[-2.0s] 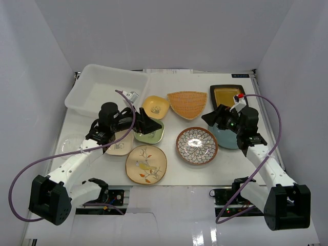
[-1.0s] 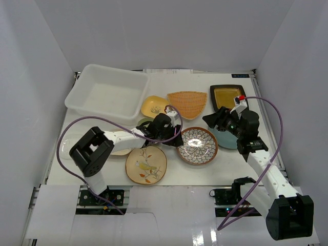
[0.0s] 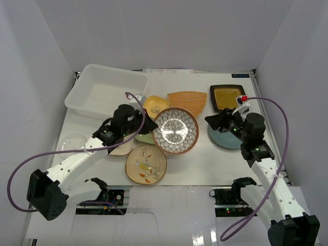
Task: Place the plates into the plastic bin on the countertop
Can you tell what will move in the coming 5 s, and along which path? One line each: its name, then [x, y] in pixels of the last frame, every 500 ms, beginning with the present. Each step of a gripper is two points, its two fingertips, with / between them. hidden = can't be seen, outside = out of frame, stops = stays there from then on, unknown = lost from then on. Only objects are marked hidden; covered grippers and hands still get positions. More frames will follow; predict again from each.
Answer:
petal-patterned plate: [175, 130] [117, 83] [116, 94] [114, 99] stops
tan bird plate: [146, 165] [146, 165] [146, 165] [149, 165] [158, 159] [141, 112] [121, 89] [115, 94] [115, 99] stops
robot's left gripper: [157, 125]/[157, 125] [102, 90]/[102, 90] [100, 100]/[104, 97] [97, 89]/[108, 80] [122, 95]/[130, 93] [127, 101]/[134, 115] [134, 109]/[144, 115] [134, 110]/[145, 114] [133, 112]/[144, 114] [183, 137]/[196, 138] [205, 136]/[217, 135]
robot's right gripper: [206, 117]/[211, 117] [173, 144]/[182, 140] [160, 159]/[168, 157] [163, 157]/[163, 157] [177, 152]/[177, 152] [155, 97]/[155, 97] [134, 84]/[134, 84] [120, 86]/[128, 86] [129, 85]/[141, 84] [224, 100]/[224, 100] [218, 114]/[221, 114]

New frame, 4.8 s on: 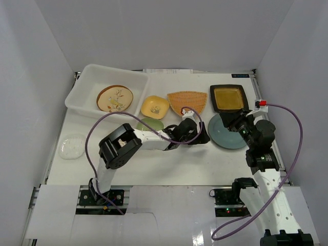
teal round plate: [230, 131] [232, 130] [226, 138] [188, 112] [132, 79] [119, 91] [116, 96] [114, 99] stops
black and amber square plate: [229, 98] [231, 98] [231, 97] [231, 97] [231, 97] [231, 97] [231, 97] [231, 97] [231, 97] [234, 96] [218, 85]
robot's left gripper: [196, 140]/[209, 139] [212, 133]/[219, 131] [208, 136]/[208, 136] [180, 132]/[180, 132] [116, 81]/[116, 81] [98, 94]/[98, 94] [97, 98]/[102, 89] [90, 100]/[100, 90] [104, 87]/[117, 80] [137, 103]/[148, 101] [161, 104]/[170, 103]
robot's right gripper: [220, 112]/[223, 113] [214, 116]/[217, 116] [212, 117]/[215, 117] [209, 112]/[214, 113] [208, 106]/[213, 107] [204, 115]/[210, 116] [204, 115]/[212, 119] [229, 109]/[235, 118] [233, 108]/[235, 116] [234, 108]/[234, 108] [239, 87]/[239, 87]

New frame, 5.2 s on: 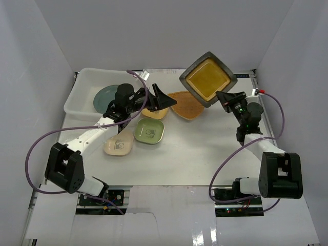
black and amber square plate: [208, 79] [181, 93] [164, 86] [128, 83] [109, 92] [111, 95] [109, 96] stops
fan-shaped wicker plate: [188, 104] [188, 104] [188, 104] [188, 104] [188, 104] [188, 104] [191, 105] [196, 93] [172, 94] [128, 78] [106, 90]
robot's left gripper: [168, 103]/[176, 102] [170, 101]/[175, 100] [166, 99]/[167, 98] [101, 84]/[102, 82] [103, 100]/[104, 98] [93, 103]/[101, 92] [95, 91]/[108, 83] [161, 103]/[174, 103] [171, 98]/[172, 98] [98, 78]/[99, 76] [91, 104]/[97, 92]
robot's right gripper: [218, 92]/[218, 92] [193, 102]/[193, 102] [188, 101]/[191, 106] [191, 107]/[198, 110] [197, 114]/[208, 119] [194, 108]/[202, 117] [198, 114]/[199, 114] [204, 100]/[204, 101] [194, 111]/[197, 115] [187, 114]/[193, 117] [170, 108]/[179, 111]

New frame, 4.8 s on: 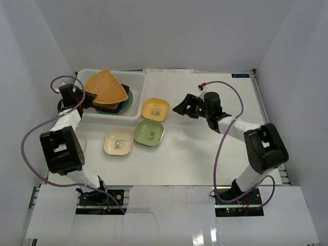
fan-shaped wicker plate: [106, 89] [107, 93] [105, 96] stops
yellow square dish: [155, 109] [155, 109] [158, 111] [166, 86] [120, 71] [109, 93] [104, 93] stops
cream square dish: [118, 142] [118, 142] [118, 142] [118, 142] [118, 142] [118, 142] [120, 136] [122, 111] [110, 85] [106, 91] [105, 92]
robot's left gripper: [94, 96]/[95, 95] [86, 97]/[94, 85] [92, 118]/[102, 108] [97, 141]/[106, 131] [100, 156]/[107, 143] [106, 152]/[109, 147] [111, 147]/[111, 147] [114, 126]/[114, 126] [99, 92]/[99, 92] [89, 96]/[97, 88] [95, 102]/[105, 94]
robot's right gripper: [174, 109]/[183, 111] [163, 112]/[171, 114] [168, 112]/[168, 112] [178, 87]/[178, 87] [133, 67]/[133, 67] [121, 89]/[125, 89] [135, 88]/[144, 87] [170, 121]/[180, 121] [159, 131]/[171, 130] [158, 135]/[164, 135] [166, 125]/[166, 125]

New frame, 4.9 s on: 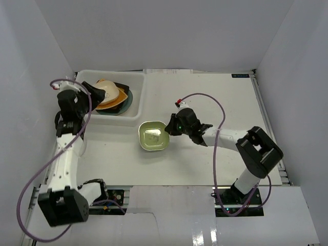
green square dish: [154, 136] [132, 98] [114, 82] [104, 90] stops
clear glass dish: [73, 147] hidden hidden hidden [73, 147] [73, 147] [73, 147] [76, 144] [83, 115] [103, 89] [105, 89]
robot's left gripper: [93, 100]/[104, 91] [107, 100]/[120, 97] [112, 103]/[126, 101] [110, 105]/[125, 102] [103, 112]/[117, 104] [92, 150]/[99, 134] [73, 169]/[73, 152] [74, 155]/[74, 155] [81, 140]/[81, 140] [93, 96]/[93, 96] [96, 91]/[96, 91]
robot's right gripper: [165, 129]/[165, 129] [148, 82]/[148, 82] [128, 75]/[128, 75] [115, 80]/[119, 79] [121, 88]/[133, 85] [140, 96]/[150, 91] [154, 109]/[163, 105] [154, 113]/[163, 109] [160, 108]/[169, 105] [168, 107]/[177, 105] [170, 109]/[179, 107]

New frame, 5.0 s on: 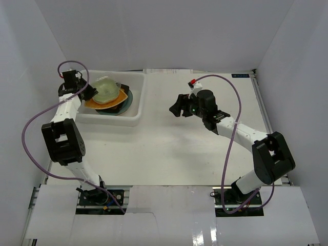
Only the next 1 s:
robot's left gripper: [97, 92]/[97, 92] [91, 86]/[103, 76] [135, 105]/[147, 105]
robot's right gripper: [170, 109]/[179, 107] [172, 106]/[182, 104] [192, 99]/[207, 96]

